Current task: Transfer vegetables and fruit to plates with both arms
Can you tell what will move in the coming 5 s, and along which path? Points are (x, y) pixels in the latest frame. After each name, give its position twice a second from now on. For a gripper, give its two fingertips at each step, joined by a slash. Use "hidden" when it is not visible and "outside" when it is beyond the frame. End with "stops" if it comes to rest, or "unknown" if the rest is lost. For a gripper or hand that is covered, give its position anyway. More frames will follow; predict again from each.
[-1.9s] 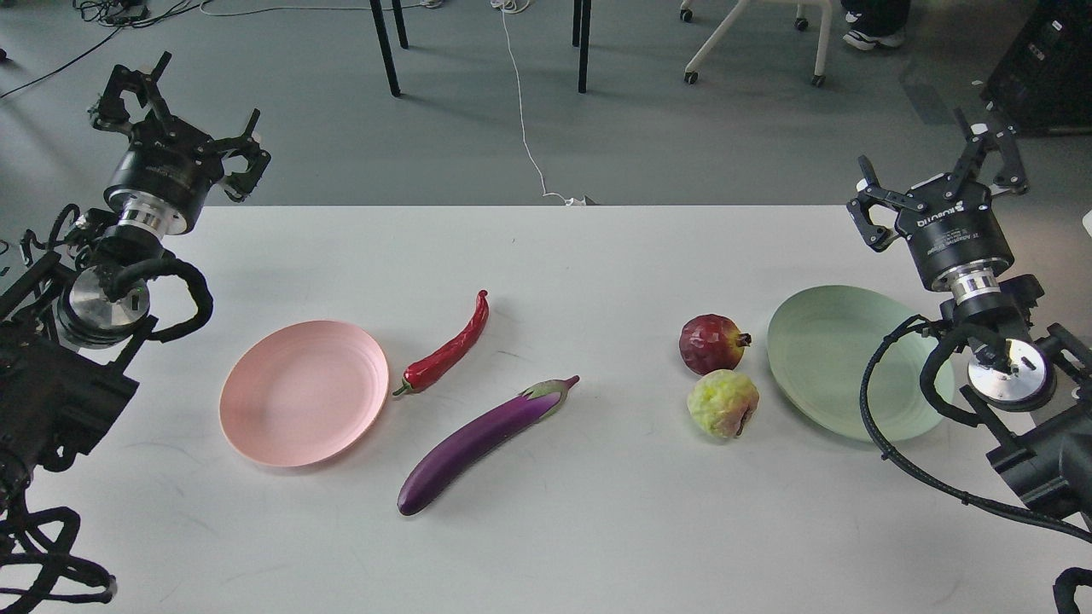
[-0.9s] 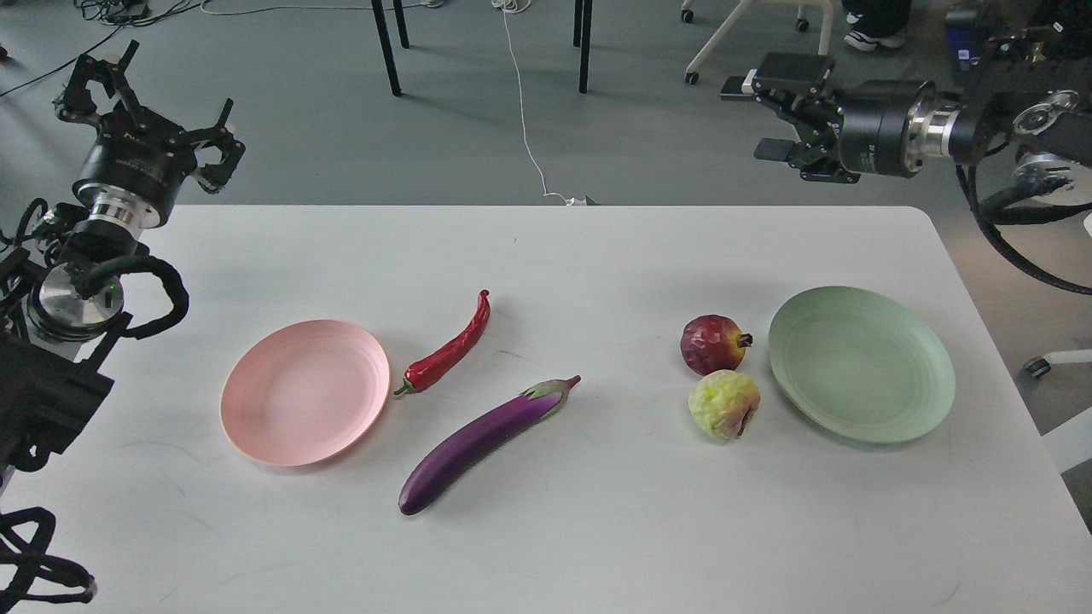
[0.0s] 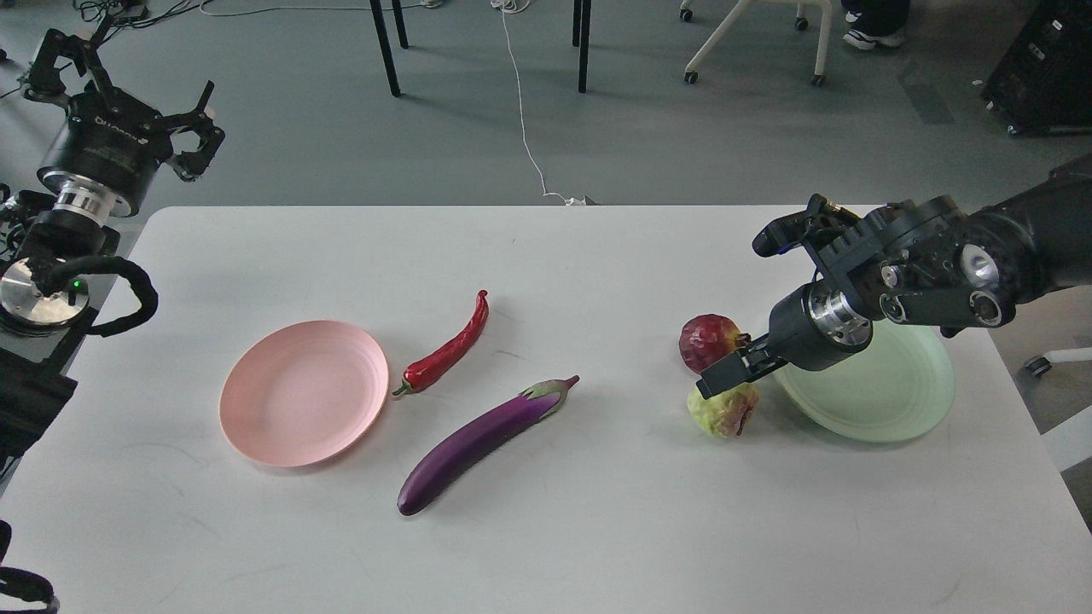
yellow-green fruit: (722, 404) (722, 404) (718, 382) (858, 375) (894, 373) (882, 392) stops
red pomegranate: (712, 345) (712, 345) (710, 338) (713, 326) (717, 329) (724, 336) (722, 337) (766, 299) (830, 309) stops
robot's left gripper: (113, 21)/(207, 79) (112, 24)/(206, 82) (116, 28)/(209, 86) (112, 27)/(206, 84) (108, 33)/(201, 89) (115, 35)/(207, 92) (105, 38)/(198, 94) (105, 38)/(198, 94) (111, 38)/(203, 95) (116, 30)/(208, 89) outside/(278, 69)
robot's right gripper: (703, 389)/(756, 368) (697, 402)/(744, 379) (700, 377)/(729, 363) (847, 369)/(886, 350) (845, 364)/(901, 337) (712, 316)/(761, 287) (710, 354)/(747, 326) (737, 306)/(762, 290) (840, 329)/(890, 300) (821, 289)/(877, 264) (784, 38)/(822, 75)

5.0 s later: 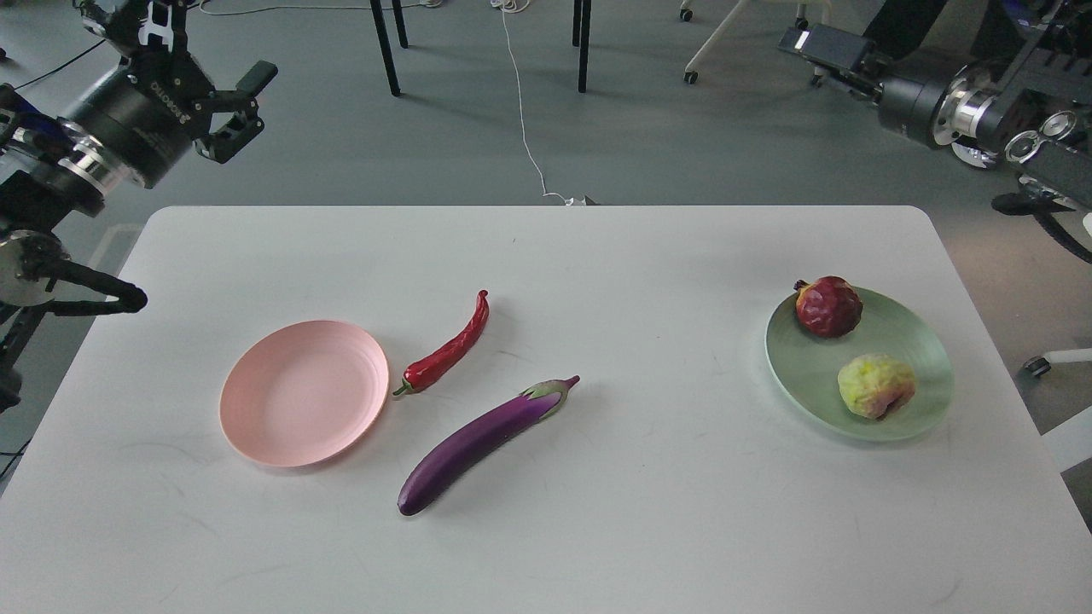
purple eggplant: (483, 440) (483, 440) (483, 440) (480, 437) (364, 364) (285, 356) (280, 376) stops
red chili pepper: (449, 351) (449, 351) (449, 351) (449, 351) (449, 351) (449, 351) (449, 351) (449, 351) (449, 351) (451, 347) (428, 324)
robot's left gripper: outside/(282, 72) (451, 284)/(414, 288) (517, 455)/(489, 414) (475, 443)/(473, 440) (403, 363)/(399, 359) (282, 374)/(257, 362) (307, 368)/(261, 347) (439, 305)/(397, 279) (468, 351)/(441, 331) (456, 362)/(451, 358) (447, 335)/(441, 330)
robot's right gripper: (784, 36)/(820, 74) outside/(829, 47) (941, 121)/(851, 161) (948, 115)/(856, 155) (952, 109)/(859, 150) (942, 111)/(851, 152) (945, 111)/(853, 152) (956, 113)/(863, 155) stops

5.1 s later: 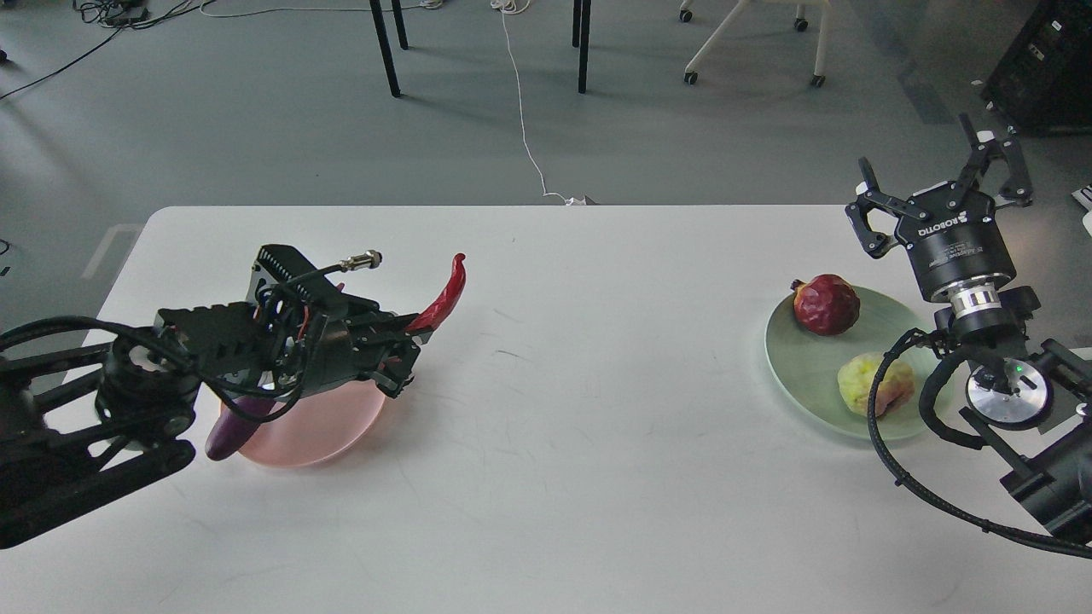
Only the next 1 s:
red chili pepper: (423, 319) (336, 366) (346, 390)
robot's left gripper: (415, 343)/(409, 338) (353, 405)/(303, 366) (360, 329)/(302, 307)

